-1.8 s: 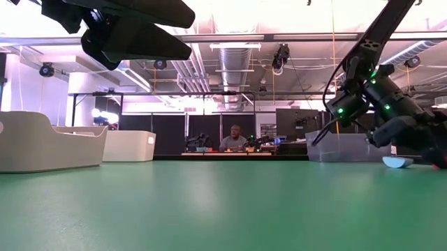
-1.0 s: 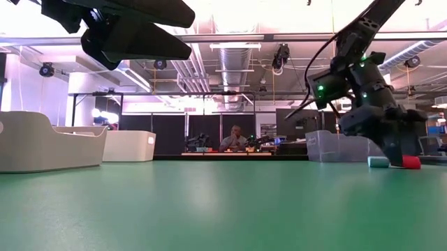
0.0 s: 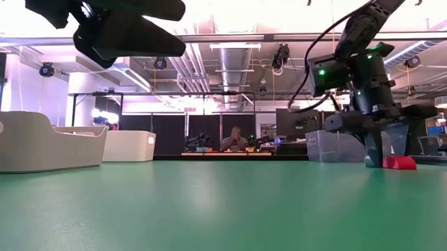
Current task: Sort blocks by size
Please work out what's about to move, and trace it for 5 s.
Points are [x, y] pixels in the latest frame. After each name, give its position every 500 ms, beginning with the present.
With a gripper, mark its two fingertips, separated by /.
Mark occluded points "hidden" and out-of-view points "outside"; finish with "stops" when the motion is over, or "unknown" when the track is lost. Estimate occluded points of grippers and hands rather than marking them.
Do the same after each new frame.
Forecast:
red half-round block: [399, 162] [402, 162] [402, 128] [366, 134] [335, 140] [327, 145] [327, 149] [322, 151] [318, 153] stops
left gripper: [185, 49]/[185, 11] [185, 49]/[185, 11] [183, 45]/[181, 5] [186, 50]/[186, 10] [188, 53]/[190, 15] [189, 53]/[190, 16] [189, 53]/[189, 16] [189, 53]/[190, 16] [189, 51]/[191, 14] [193, 45]/[196, 5] [194, 46]/[197, 7]
right gripper: [379, 167]/[403, 162] [388, 169]/[403, 163] [386, 132]/[400, 129] [355, 136]/[367, 134] [329, 140]/[339, 139] [319, 146]/[331, 145] [319, 143]/[333, 143] [321, 124]/[336, 126] [331, 117]/[345, 119] [369, 152]/[378, 147] [376, 165]/[381, 161]

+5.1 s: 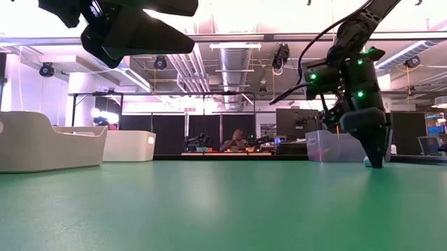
light blue half-round block: [374, 162] [353, 128] [342, 109] [345, 131] [344, 146] [343, 153] stops
right gripper: [377, 168]/[382, 163] [349, 133]/[357, 128] [333, 114]/[345, 111] [337, 132]/[350, 132] [347, 131]/[362, 131] [364, 119]/[383, 118] [408, 126]/[425, 126] [441, 142]/[446, 140] outside outside [418, 138]/[425, 132]

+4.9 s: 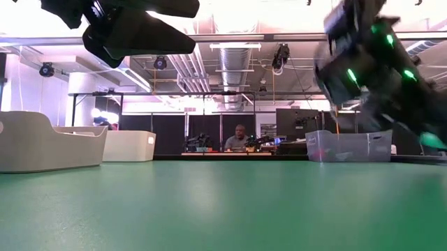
green half-round block: [433, 140] [332, 102] [339, 132] [346, 146] [352, 157] stops
left gripper: [195, 46]/[198, 8] [194, 49]/[198, 13] [193, 50]/[199, 17] [188, 62]/[191, 28] [190, 68]/[193, 35] [224, 54]/[230, 30] [258, 40]/[267, 24] [278, 32]/[289, 21] outside outside outside
right gripper: [441, 147]/[446, 139] [325, 102]/[336, 100] [333, 133]/[344, 131] [330, 115]/[342, 116] [328, 101]/[340, 104] outside outside outside outside outside outside

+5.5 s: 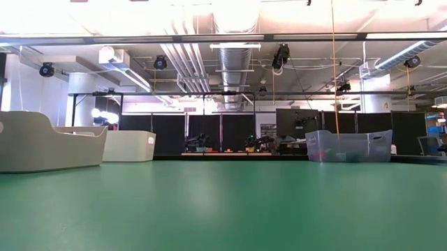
small red block: hidden hidden [345, 116] [344, 136] [343, 156] stops
left gripper: outside outside [99, 189]/[112, 151] [112, 177]/[120, 143] [126, 166]/[127, 135] [162, 143]/[158, 124] [197, 121]/[189, 114] [205, 115]/[196, 110] [202, 118]/[193, 113] [202, 119]/[193, 114] [201, 122]/[192, 116]
right gripper: outside outside [337, 116]/[347, 114] [334, 123]/[348, 121] [330, 130]/[348, 128] outside outside outside outside outside outside

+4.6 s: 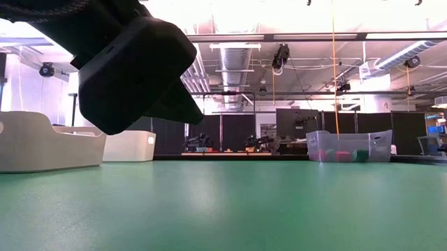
left gripper: [203, 119]/[193, 114] [201, 122]/[192, 116] [201, 122]/[192, 116] [197, 115]/[189, 110] [178, 88]/[176, 81] [163, 66]/[165, 57] outside outside outside outside outside

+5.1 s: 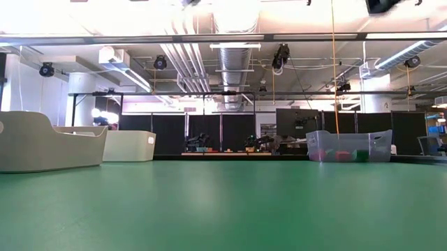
long purple block: hidden [139, 81] [117, 119] hidden hidden hidden hidden hidden hidden hidden hidden
left gripper: outside [131, 89]/[140, 94] [109, 123]/[119, 125] [109, 126]/[121, 128] [115, 122]/[129, 123] [100, 113]/[115, 112] [0, 84]/[14, 81] outside outside outside [34, 85]/[50, 77]
right gripper: outside [340, 52]/[353, 42] [319, 56]/[330, 37] [314, 57]/[324, 36] [314, 57]/[323, 37] [312, 58]/[319, 39] [308, 57]/[308, 47] [307, 57]/[307, 46] [298, 51]/[301, 41] [290, 45]/[296, 35] [283, 40]/[291, 31]

